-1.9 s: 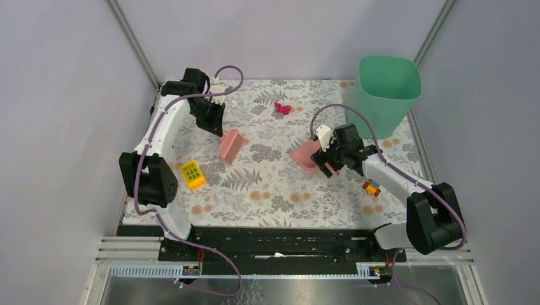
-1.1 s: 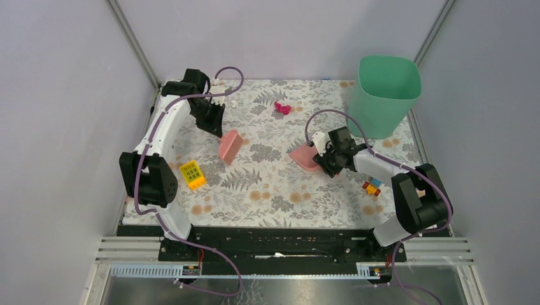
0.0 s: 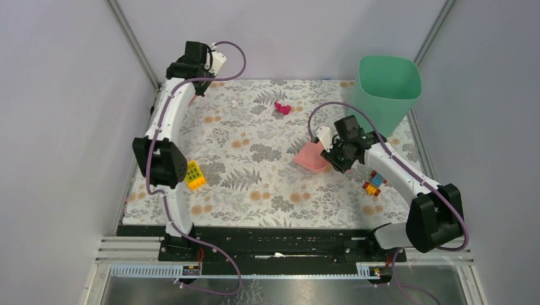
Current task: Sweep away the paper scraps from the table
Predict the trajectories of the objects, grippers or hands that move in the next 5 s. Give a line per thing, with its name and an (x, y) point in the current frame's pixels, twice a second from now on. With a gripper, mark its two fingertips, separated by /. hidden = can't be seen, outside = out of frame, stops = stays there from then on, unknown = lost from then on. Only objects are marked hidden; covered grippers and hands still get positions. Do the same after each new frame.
pink hand brush: (195, 95) hidden (248, 107) (268, 121) (272, 103) (276, 102) (281, 120) (284, 136) (266, 112) (262, 123) (285, 133)
pink dustpan: (315, 158) (318, 163) (312, 155) (302, 150) (300, 151) (300, 152) (301, 152) (303, 153) (309, 162) stops
magenta paper scrap: (283, 108) (283, 108) (283, 108) (283, 108) (283, 108) (283, 108) hidden hidden (292, 140) (292, 140) (300, 147)
white paper scrap: (234, 104) (236, 104) (255, 114) (278, 134) (278, 134) (277, 135) (273, 137) (268, 140) (268, 140) (268, 140) (278, 147)
robot's left gripper: (196, 90)/(197, 91) (207, 98)/(208, 99) (246, 105)/(247, 106) (265, 125)/(265, 125) (261, 85)/(262, 85) (275, 101)/(276, 102) (276, 120)/(276, 121) (277, 126)/(278, 126) (260, 107)/(261, 107) (261, 119)/(262, 120) (290, 129)/(291, 129)
robot's right gripper: (336, 169)/(340, 163) (339, 174)/(342, 169) (331, 164)/(334, 159) (318, 158)/(321, 153) (318, 161)/(321, 156) (318, 161)/(322, 156) (319, 159)/(322, 154) (322, 165)/(325, 160) (329, 173)/(332, 168) (329, 168)/(332, 163) (323, 166)/(326, 161)

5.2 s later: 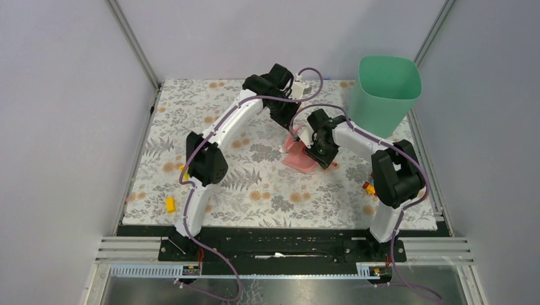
pink hand brush: (293, 136) (284, 135) (279, 134) (282, 132) (262, 123) (250, 125) (250, 120) (253, 127) (256, 128) stops
pink dustpan: (305, 159) (304, 161) (304, 161) (302, 162) (300, 158) (300, 141) (313, 111) (368, 71) (396, 67) (410, 62) (392, 68)
magenta paper scrap: (303, 149) (304, 151) (304, 151) (303, 152) (302, 147) (306, 130) (321, 105) (372, 72) (390, 79) (390, 84) hidden
white paper scrap: (282, 150) (282, 150) (284, 152) (293, 158) (294, 151) (296, 133) (305, 115) hidden hidden hidden hidden
robot's left gripper: (291, 129)/(292, 130) (272, 117)/(272, 118) (281, 130)/(282, 130) (285, 128)/(286, 128) (254, 123)/(255, 124) (233, 116)/(234, 117) (240, 114)/(241, 114) (242, 122)/(243, 122) stops
robot's right gripper: (324, 168)/(327, 163) (326, 172)/(330, 167) (324, 171)/(327, 166) (322, 174)/(326, 169) (320, 173)/(323, 168) (321, 157)/(324, 152) (335, 134)/(340, 128) (390, 93)/(397, 89) (431, 82)/(437, 75) (443, 75)/(445, 67) (442, 62)/(447, 53)

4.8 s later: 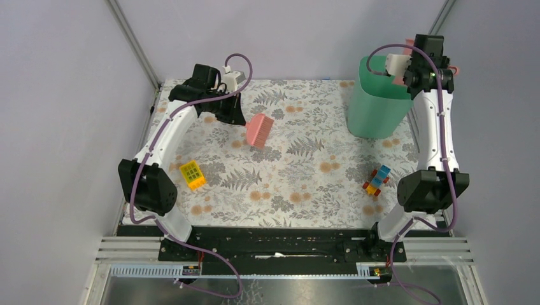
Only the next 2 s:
pink hand brush: (256, 129) (256, 132) (259, 166) (254, 191) (252, 192)
pink dustpan: (413, 61) (365, 78) (318, 171) (313, 192) (314, 192)
robot's left gripper: (244, 123)/(245, 123) (244, 125)/(245, 125) (246, 154)/(246, 154) (237, 185)/(246, 180) (217, 174)/(238, 170)
robot's right gripper: (445, 73)/(447, 64) (408, 84)/(413, 77) (346, 172)/(346, 165) (337, 195)/(336, 183) (323, 182)/(332, 161)

